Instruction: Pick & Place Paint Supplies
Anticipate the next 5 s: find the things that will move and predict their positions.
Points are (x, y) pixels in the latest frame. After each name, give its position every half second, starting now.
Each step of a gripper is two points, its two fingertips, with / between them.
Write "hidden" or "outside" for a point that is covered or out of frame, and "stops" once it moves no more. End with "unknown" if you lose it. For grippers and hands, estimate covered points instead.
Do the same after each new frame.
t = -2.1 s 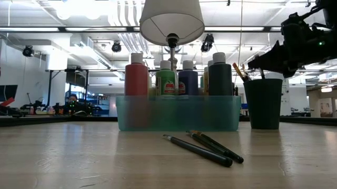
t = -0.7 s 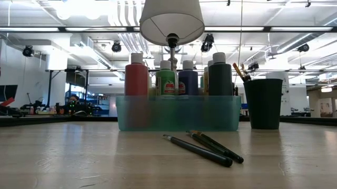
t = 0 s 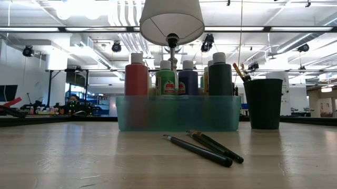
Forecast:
black fine-tipped paintbrush: (199, 150) (199, 150) (199, 150) (199, 150) (200, 150) (200, 150) (201, 149) (201, 149) (206, 141) (213, 128) (210, 78)
long paintbrush with orange bristles: (217, 145) (217, 145) (217, 145) (217, 145) (217, 145) (217, 145) (217, 145) (217, 145) (228, 145) (245, 145) (250, 145)
black paintbrush with silver ferrule: (208, 144) (208, 144) (208, 144) (208, 144) (208, 144) (208, 144) (208, 144) (208, 144) (212, 143) (219, 142) (221, 142)
robot's left gripper: outside (164, 21)/(156, 23) (165, 87)/(157, 91) (166, 103)/(157, 106) (165, 122)/(155, 126) (167, 122)/(158, 125) (161, 124)/(151, 127) (160, 125)/(150, 127) (152, 129)/(150, 129) (154, 121)/(154, 122) (172, 65)/(172, 65)

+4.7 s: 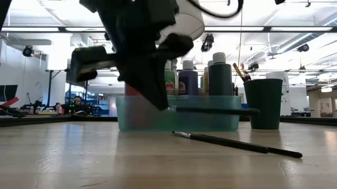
black fine-tipped paintbrush: (213, 111) (208, 56) hidden hidden hidden hidden hidden hidden hidden hidden hidden
robot's left gripper: (163, 97)/(163, 97) (178, 41)/(178, 41) outside outside outside outside outside outside outside outside outside

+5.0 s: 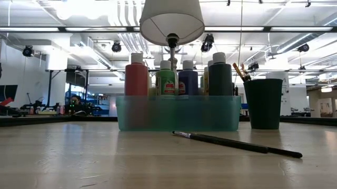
black fine-tipped paintbrush: hidden (248, 12) (253, 38) (257, 64) (262, 90) (260, 93) (258, 95) stops
robot's right gripper: outside outside (247, 25)/(247, 25) (250, 48)/(250, 48) (254, 63)/(254, 64) (255, 69)/(255, 69) (254, 59)/(253, 64) (251, 6)/(249, 15) outside outside (199, 2)/(200, 2)

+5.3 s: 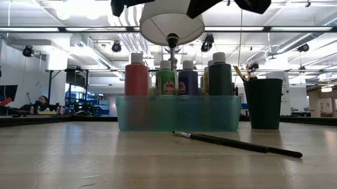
long paintbrush with orange bristles: (250, 145) (250, 145) (250, 145) (250, 145) (250, 145) (250, 145) (250, 145) (245, 145) (241, 145) stops
black paintbrush with silver ferrule: (221, 142) (221, 142) (221, 142) (221, 142) (221, 142) (221, 142) (221, 142) (217, 142) (213, 143) stops
robot's right gripper: (190, 16)/(190, 17) (176, 52)/(189, 59) (168, 75)/(192, 85) (174, 103)/(198, 109) (177, 119)/(200, 124) (176, 126)/(197, 131) (178, 130)/(196, 133) (185, 131)/(198, 133) (179, 124)/(187, 125) (175, 126)/(191, 129) (181, 135)/(193, 136)

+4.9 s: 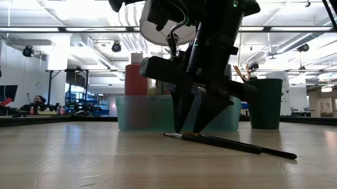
black fine-tipped paintbrush: (258, 96) (258, 96) (258, 96) (258, 96) (258, 96) (258, 96) (258, 96) (258, 96) (258, 96) (263, 96) (273, 95)
long paintbrush with orange bristles: (241, 145) (243, 143) (262, 128) (278, 77) (297, 24) (265, 34) (253, 44) (254, 55) (254, 66) (260, 78) (269, 89)
dark green cup: (264, 103) (264, 103) (264, 103) (264, 103) (264, 103) (264, 103) (264, 103) (264, 103) (264, 103) (270, 103) (282, 103)
robot's right gripper: (178, 134)/(193, 136) (187, 137)/(187, 137) (186, 119)/(186, 119) (211, 73)/(211, 73) (255, 23)/(255, 23) (242, 17)/(242, 17) (230, 14)/(230, 14) (236, 12)/(236, 12) (239, 30)/(239, 30) (244, 55)/(244, 55) (246, 63)/(246, 63)

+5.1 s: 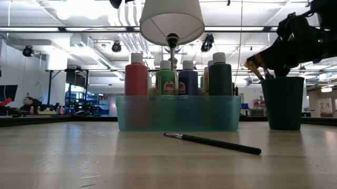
robot's left gripper: outside outside outside outside outside outside (139, 2)/(140, 1) (139, 4)/(139, 3) (140, 6)/(140, 5) (142, 9)/(143, 8) (142, 12)/(142, 12)
robot's right gripper: (246, 61)/(246, 62) (238, 20)/(237, 29) outside outside outside outside outside (146, 42)/(162, 50) (140, 92)/(164, 98) (145, 105)/(166, 109) (148, 129)/(167, 131)

